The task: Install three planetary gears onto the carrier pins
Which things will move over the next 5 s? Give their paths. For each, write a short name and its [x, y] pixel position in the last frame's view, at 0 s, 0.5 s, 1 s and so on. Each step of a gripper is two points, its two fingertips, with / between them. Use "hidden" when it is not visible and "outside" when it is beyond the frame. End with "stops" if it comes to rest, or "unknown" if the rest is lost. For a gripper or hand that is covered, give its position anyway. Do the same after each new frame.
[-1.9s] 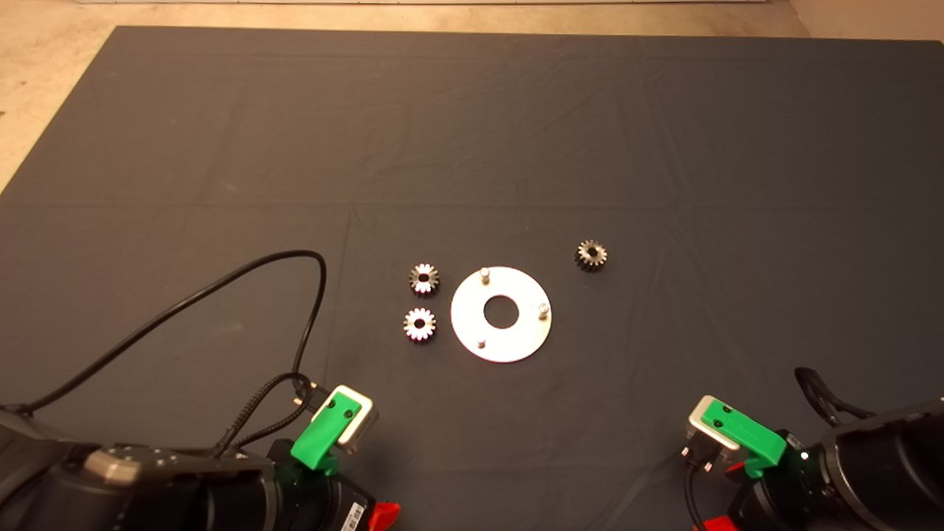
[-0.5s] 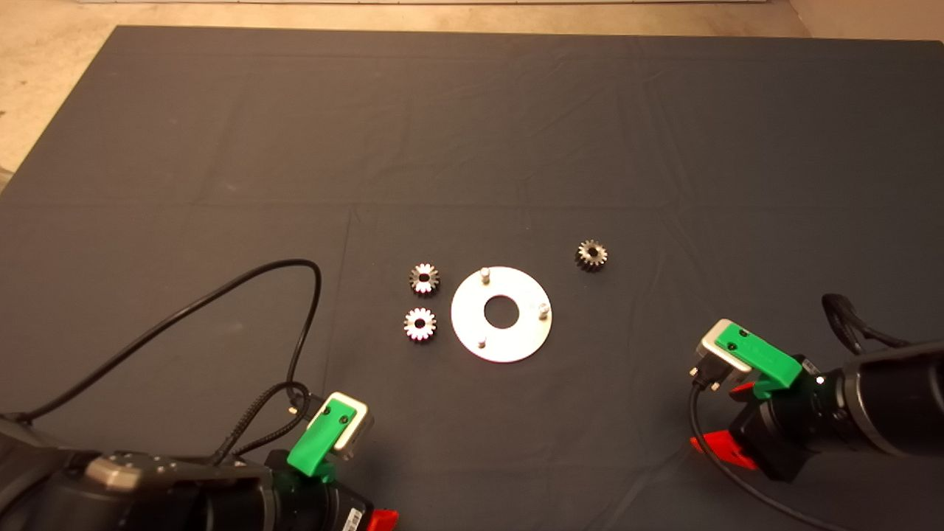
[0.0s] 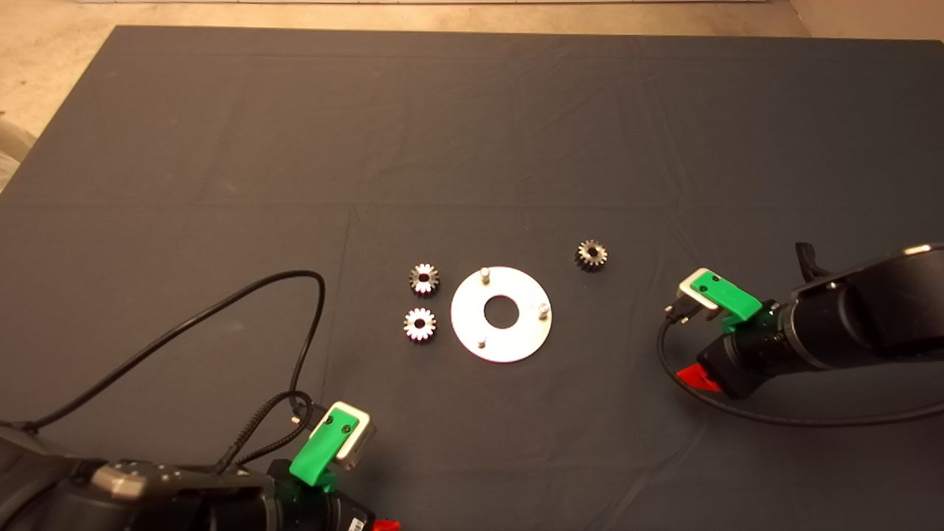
robot's left gripper: [334, 496]/[389, 527] [355, 513]/outside [363, 518]/outside stops
robot's right gripper: [682, 376]/[719, 346] [657, 323]/[695, 295] [647, 292]/[685, 269] [623, 286]/[660, 265] [623, 282]/[660, 262] [609, 277]/[645, 259] [580, 279]/[615, 261] [586, 274]/[619, 254] [575, 271]/[607, 250] [585, 271]/[616, 249] [584, 271]/[616, 249]

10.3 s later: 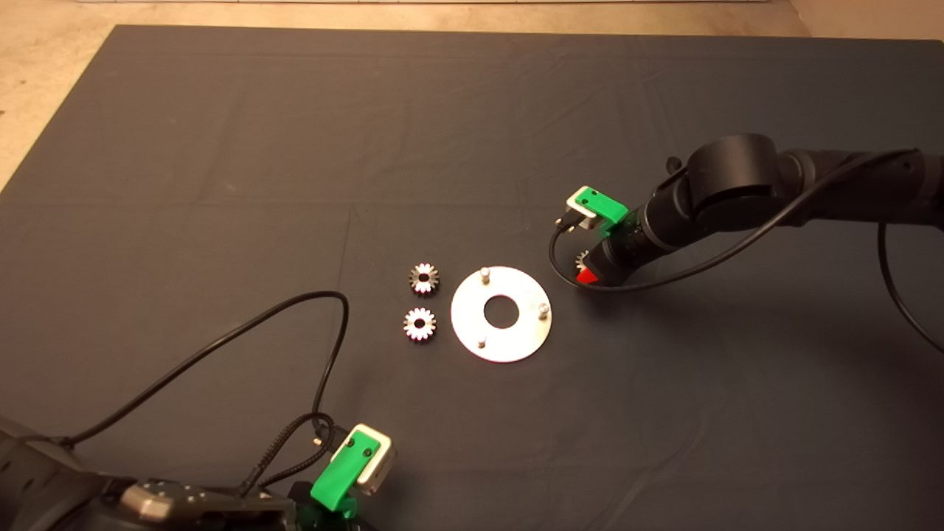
small metal gear: [588, 264] [588, 265] [584, 287] [573, 299] [562, 299] [561, 299] [561, 306] [562, 309] [561, 304] [551, 309] [546, 311]
robot's right gripper: [583, 275]/[597, 262] [585, 276]/[598, 261] [579, 302]/[590, 284] [571, 315]/[581, 296] [556, 314]/[566, 296] [555, 314]/[565, 296] [556, 314]/[565, 296] [562, 324]/[570, 305] [558, 317]/[567, 299] [548, 320]/[556, 302] [543, 324]/[550, 305]

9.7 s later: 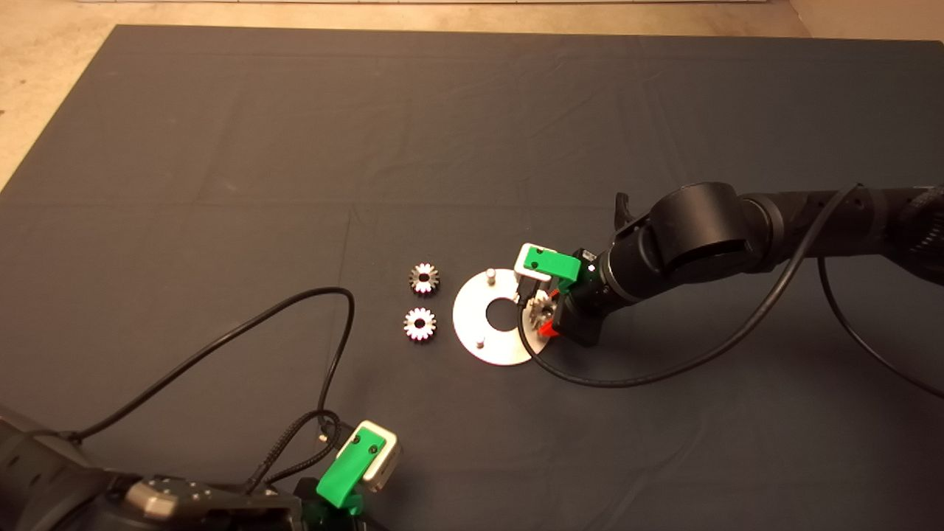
robot's left gripper: [360, 517]/outside [359, 517]/outside [359, 517]/outside [359, 515]/outside [359, 515]/outside [358, 466]/[409, 505] [347, 391]/[388, 432] [355, 327]/[393, 362] [361, 318]/[399, 352] [371, 314]/[409, 346] [375, 305]/[414, 336]
robot's right gripper: [543, 326]/[549, 306] [543, 328]/[550, 305] [544, 332]/[554, 303] [545, 334]/[555, 296] [589, 335]/[599, 298] [677, 352]/[689, 315] [684, 364]/[696, 326] [687, 364]/[700, 326] [691, 365]/[703, 326] [691, 365]/[704, 327] [689, 373]/[701, 335]

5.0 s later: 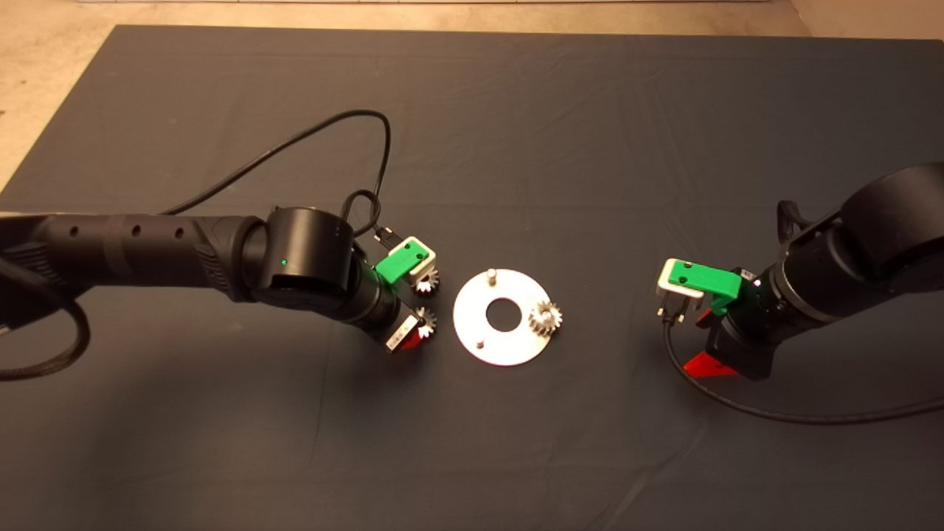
robot's left gripper: [375, 305]/[414, 336] [389, 307]/[430, 334] [400, 316]/[442, 345] [410, 319]/[452, 350] [421, 304]/[463, 335] [417, 300]/[458, 331] [417, 293]/[458, 324] [418, 299]/[459, 333] [419, 308]/[460, 342] [422, 321]/[460, 357] [417, 320]/[454, 355]
robot's right gripper: [689, 373]/[701, 335] [688, 372]/[700, 335] [688, 363]/[702, 328] [688, 357]/[703, 323] stops

